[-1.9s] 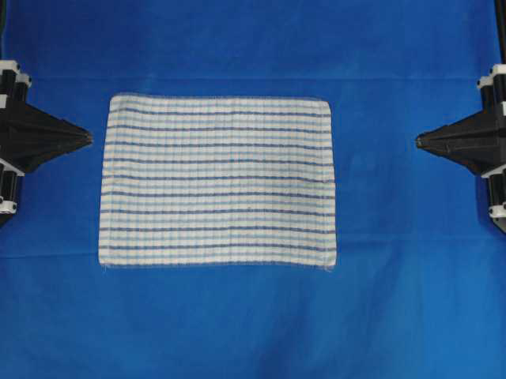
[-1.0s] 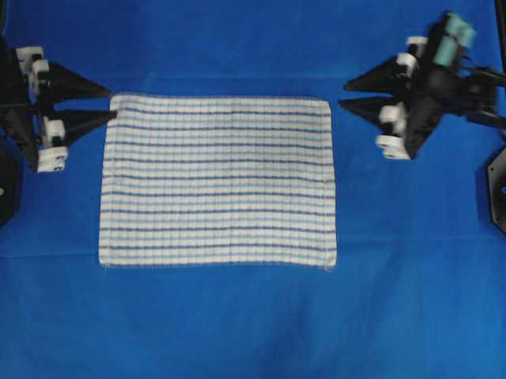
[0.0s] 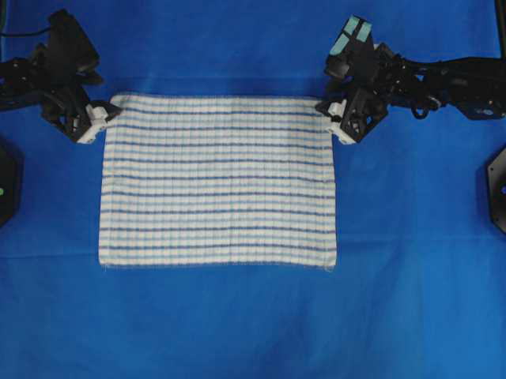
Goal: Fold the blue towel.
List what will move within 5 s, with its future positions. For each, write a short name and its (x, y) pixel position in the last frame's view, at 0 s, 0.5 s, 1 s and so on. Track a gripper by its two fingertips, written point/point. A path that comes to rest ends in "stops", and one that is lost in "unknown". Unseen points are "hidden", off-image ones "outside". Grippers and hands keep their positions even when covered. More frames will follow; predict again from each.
blue-striped white towel: (217, 181) (218, 178) (218, 177) (218, 180) (218, 199) (218, 205) (217, 211) stops
robot's left gripper: (103, 80)/(124, 114) (115, 92)/(119, 98) (116, 102)/(118, 106) (112, 112)/(114, 116) (108, 172)/(108, 177) (104, 221)/(104, 226) (107, 226)/(107, 231) (114, 205)/(112, 236) (115, 172)/(117, 202) (117, 171)/(122, 199) (116, 182)/(117, 186)
robot's right gripper: (314, 116)/(332, 83) (318, 107)/(325, 93) (316, 102)/(323, 88) (315, 104)/(321, 89) (323, 167)/(326, 150) (329, 213)/(331, 196) (326, 222)/(328, 205) (319, 232)/(324, 189) (320, 192)/(330, 152) (322, 193)/(333, 155) (325, 183)/(329, 168)

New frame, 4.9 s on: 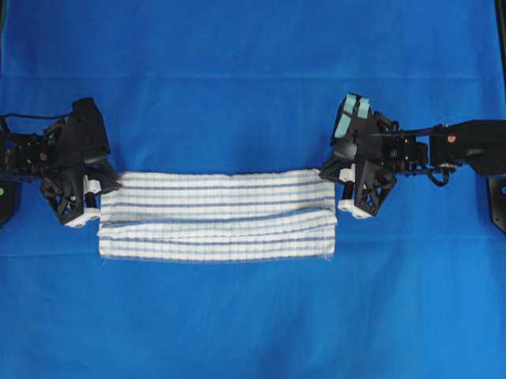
blue-striped white towel: (217, 216) (219, 206) (220, 190) (228, 172) (241, 157) (265, 144) (281, 144) (321, 150) (346, 156) (315, 160) (295, 162)
robot's left gripper: (117, 178)/(119, 189) (117, 182)/(118, 185) (112, 171)/(112, 174) (104, 170)/(104, 174) (142, 208)/(141, 212) (221, 247)/(220, 252) (284, 263)/(283, 268) (350, 267)/(349, 272) (375, 270)/(375, 275) (302, 265)/(302, 270) (282, 264)/(281, 268)
robot's right gripper: (325, 183)/(330, 167) (324, 181)/(328, 166) (333, 167)/(336, 150) (339, 164)/(342, 146) (332, 96)/(339, 80) (306, 38)/(314, 22) (280, 20)/(288, 3) (325, 29)/(333, 13) (338, 37)/(347, 21) (288, 44)/(295, 29) (272, 47)/(278, 32)

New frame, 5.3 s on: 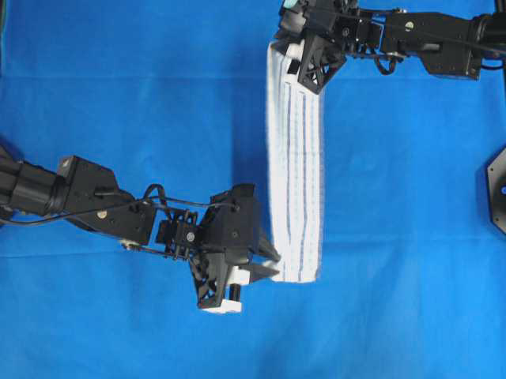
blue-striped white towel: (295, 163) (278, 170) (278, 170) (278, 170) (278, 170) (278, 170) (279, 169) (279, 167) (279, 156) (278, 142) (278, 158)
robot's left gripper: (282, 259)/(280, 274) (240, 233)/(235, 278) (198, 157)/(195, 204) (177, 129)/(176, 177) (209, 84)/(218, 135) (241, 32)/(262, 74) (247, 38)/(267, 74) (257, 60)/(259, 64) (257, 51)/(259, 55) (255, 27)/(257, 31) (256, 76)/(258, 81)
robot's right gripper: (269, 54)/(280, 27) (283, 66)/(300, 24) (321, 127)/(331, 79) (337, 167)/(339, 117) (328, 107)/(343, 59) (317, 72)/(340, 35) (312, 82)/(334, 49) (317, 73)/(325, 60) (314, 66)/(323, 53) (315, 42)/(325, 29) (319, 91)/(326, 75)

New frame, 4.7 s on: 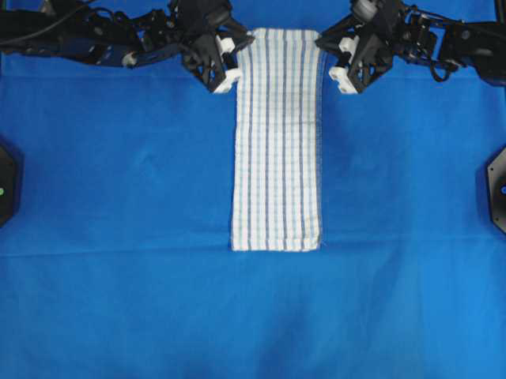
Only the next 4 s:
blue-striped white towel: (278, 141) (278, 169) (277, 187) (277, 191) stops
robot's left gripper: (254, 35)/(256, 39) (249, 110)/(250, 115) (248, 183)/(248, 188) (248, 217)/(247, 223) (247, 222)/(247, 227) (248, 200)/(246, 240) (206, 185)/(201, 231) (123, 161)/(113, 212) (89, 145)/(83, 192)
robot's right gripper: (315, 49)/(324, 35) (322, 124)/(327, 107) (322, 177)/(325, 159) (321, 210)/(323, 193) (318, 219)/(320, 202) (312, 234)/(316, 195) (344, 223)/(344, 177) (413, 203)/(409, 152) (429, 189)/(428, 142)

